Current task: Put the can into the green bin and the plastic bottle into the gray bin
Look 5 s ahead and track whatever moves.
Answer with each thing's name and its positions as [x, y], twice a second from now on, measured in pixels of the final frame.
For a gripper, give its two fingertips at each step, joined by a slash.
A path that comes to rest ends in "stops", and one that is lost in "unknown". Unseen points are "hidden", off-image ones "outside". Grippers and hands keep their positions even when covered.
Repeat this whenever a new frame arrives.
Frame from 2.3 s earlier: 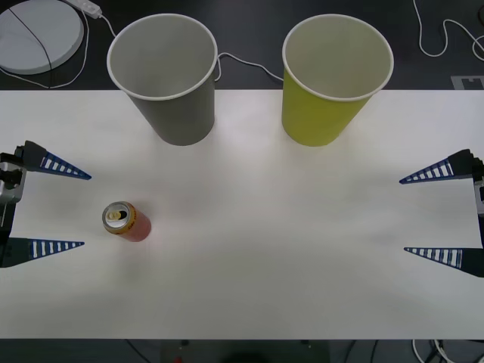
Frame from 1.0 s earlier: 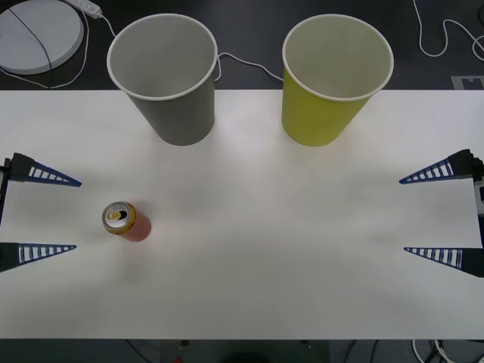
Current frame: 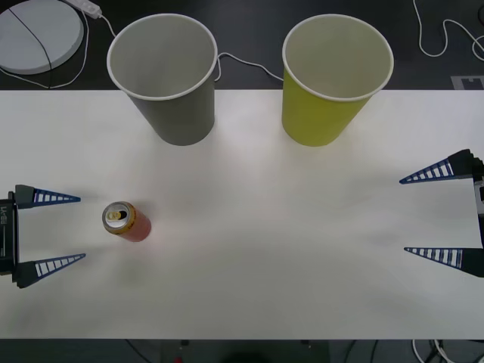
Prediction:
red and gold soda can: [126, 222] [126, 222] [126, 222] [126, 222] [126, 222] [127, 222] [118, 217] [102, 210] [76, 195] [58, 184] [46, 143]
robot's left gripper: [84, 255]/[81, 203] [100, 252]/[92, 204] [123, 247]/[112, 202] [142, 245]/[130, 202] [149, 241]/[137, 201] [145, 226]/[142, 215] [142, 222]/[139, 212] [120, 214]/[119, 203] [95, 202]/[94, 191] [81, 190]/[79, 178] [65, 150]/[62, 138]

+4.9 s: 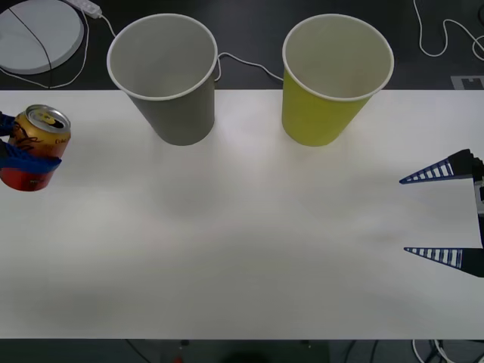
red and gold soda can: [36, 148] [74, 129] [132, 88] [208, 51] [284, 14] [323, 6] [355, 7] [359, 31] [341, 80] [330, 89] [320, 99]
robot's left gripper: [62, 156]/[59, 144] [101, 140]/[98, 128] [157, 101]/[153, 90] [224, 54]/[218, 44] [301, 23]/[293, 13] [343, 10]/[334, 1] [376, 10]/[366, 1] [386, 12]/[374, 2] [399, 32]/outside [371, 17]/outside [289, 19]/outside

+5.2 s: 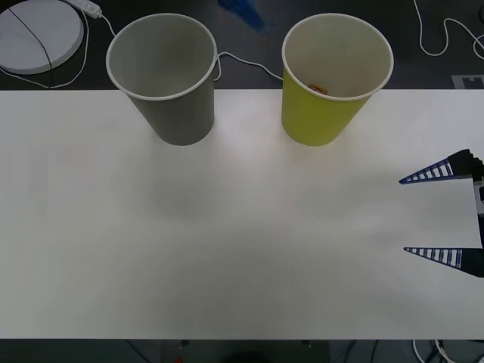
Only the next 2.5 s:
robot's left gripper: [255, 26]/outside [176, 76]/[167, 28] [122, 130]/[122, 73] [95, 185]/[104, 123] [84, 222]/[97, 160] [89, 233]/[100, 172]

